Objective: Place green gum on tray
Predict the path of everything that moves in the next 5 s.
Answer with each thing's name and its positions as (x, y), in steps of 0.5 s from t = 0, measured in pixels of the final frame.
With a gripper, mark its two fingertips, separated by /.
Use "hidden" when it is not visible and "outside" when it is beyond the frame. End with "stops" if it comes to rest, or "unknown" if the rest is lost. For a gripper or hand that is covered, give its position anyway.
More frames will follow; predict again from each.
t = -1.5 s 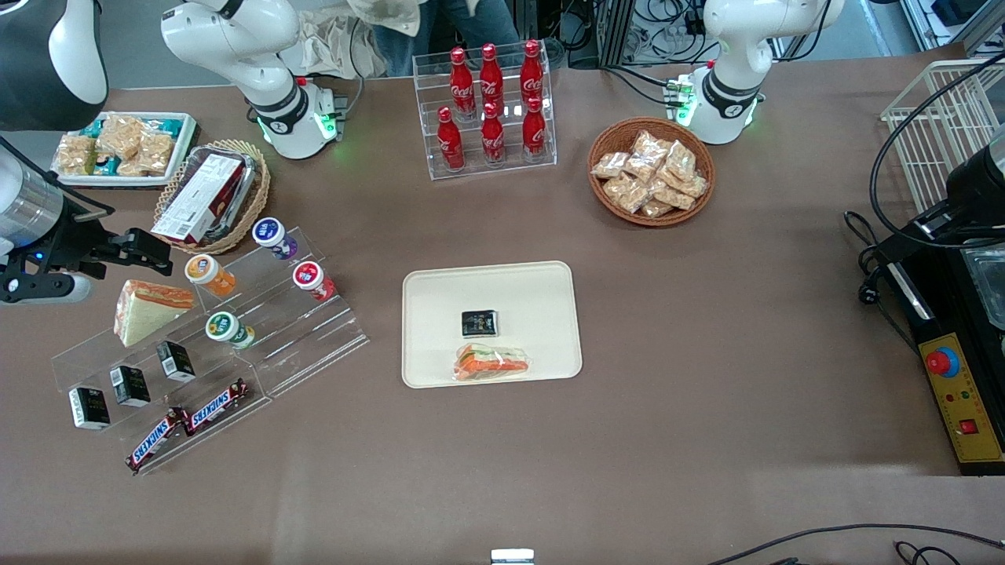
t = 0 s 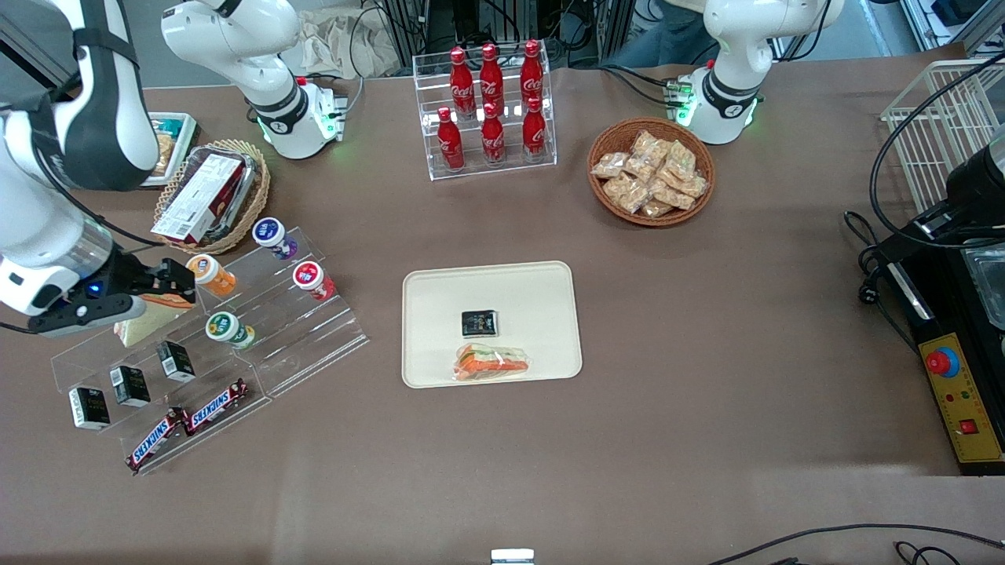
green gum bottle: (229, 330) (229, 330) (229, 330) (229, 330) (230, 330) (232, 332) (234, 329) (261, 312) (317, 293) (386, 284) (410, 292)
gripper: (138, 312)/(192, 299) (166, 325)/(216, 312) (182, 332)/(229, 319) (195, 333)/(241, 321) (208, 332)/(243, 322) (213, 331)/(241, 323) (208, 329)/(236, 320) (231, 309)/(261, 301) (297, 285)/(327, 282) (375, 272)/(404, 274) (400, 287)/(426, 288)

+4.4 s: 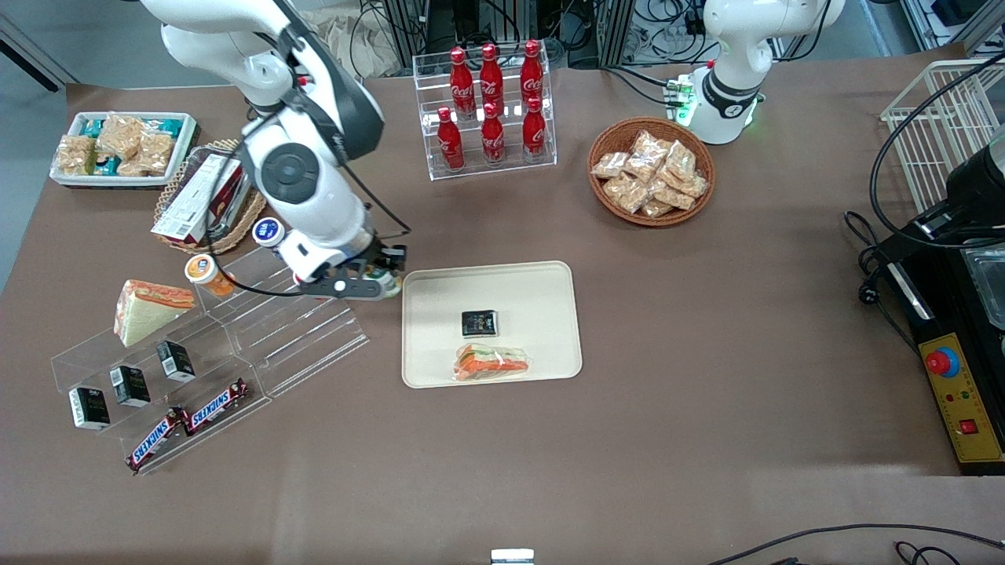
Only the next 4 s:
green gum bottle: (382, 282) (409, 291) (418, 297) stops
gripper: (367, 272)/(396, 273) (398, 285)/(424, 287) (403, 293)/(429, 295) (406, 295)/(431, 296) (409, 296)/(435, 297) (401, 297)/(442, 299) (378, 294)/(423, 293) (290, 292)/(342, 287) (175, 295)/(231, 293)

